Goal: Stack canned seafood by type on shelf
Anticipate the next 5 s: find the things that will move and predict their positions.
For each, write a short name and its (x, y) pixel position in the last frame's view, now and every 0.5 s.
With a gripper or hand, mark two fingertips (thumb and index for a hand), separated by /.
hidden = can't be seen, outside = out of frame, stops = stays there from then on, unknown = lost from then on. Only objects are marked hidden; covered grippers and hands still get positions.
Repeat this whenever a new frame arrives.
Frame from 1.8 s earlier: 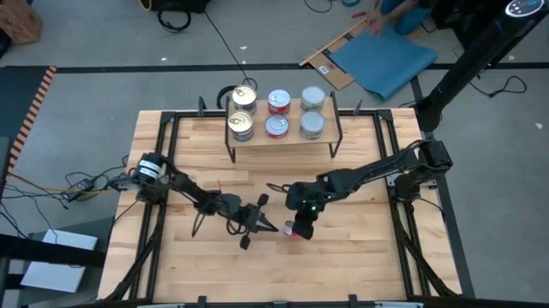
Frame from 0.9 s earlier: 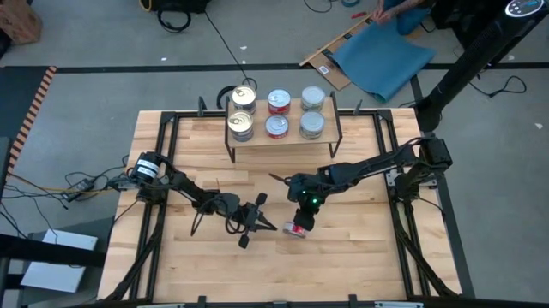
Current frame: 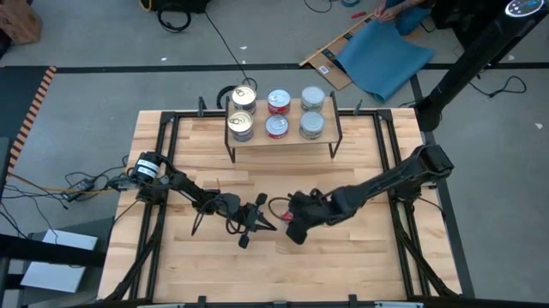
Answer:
pink-labeled seafood can: (292, 217) (294, 220) (297, 220) hidden (274, 123) stops
hand on the left: (380, 15)/(374, 18) (383, 15)/(377, 19) (381, 16)/(375, 20) (377, 17)/(370, 21) (368, 19)/(361, 23) (370, 20)/(362, 24) (373, 20)/(366, 23) stops
hand on the right: (381, 16)/(378, 21) (383, 17)/(380, 22) (381, 18)/(378, 23) (377, 21)/(373, 26) (369, 28)/(362, 34) stops
robot's left gripper: (276, 230)/(276, 230) (277, 229)/(276, 230) (276, 230)/(276, 230) (276, 230)/(276, 230) (276, 229)/(276, 230) (276, 229)/(276, 230) (276, 229)/(276, 230) (277, 229)/(277, 229) (278, 224)/(278, 224) (273, 214)/(273, 214) (274, 198)/(274, 199)
robot's right gripper: (289, 224)/(297, 210) (288, 226)/(296, 213) (294, 225)/(298, 218) (289, 199)/(292, 191) (278, 138)/(279, 129) (277, 131)/(277, 120) (275, 135)/(276, 118) (274, 140)/(275, 125) (265, 163)/(265, 161) (270, 178)/(270, 178) (292, 175)/(292, 175)

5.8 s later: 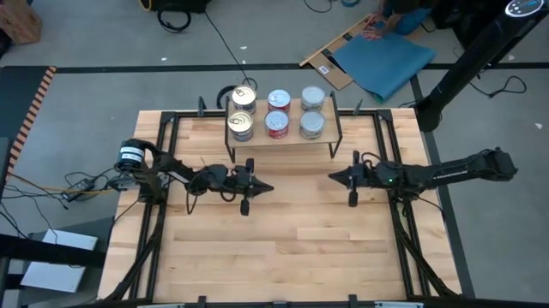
robot's left gripper: (274, 189)/(274, 189) (264, 179)/(264, 180) (239, 171)/(239, 171) (233, 168)/(233, 168) (224, 169)/(224, 169) (220, 166)/(220, 166) (214, 163)/(214, 163) stops
robot's right gripper: (327, 176)/(328, 175) (335, 176)/(335, 176) (336, 173)/(336, 173) (337, 169)/(337, 169) (337, 168)/(337, 168) (337, 170)/(337, 170) (337, 169)/(337, 168) (341, 159)/(341, 158) stops

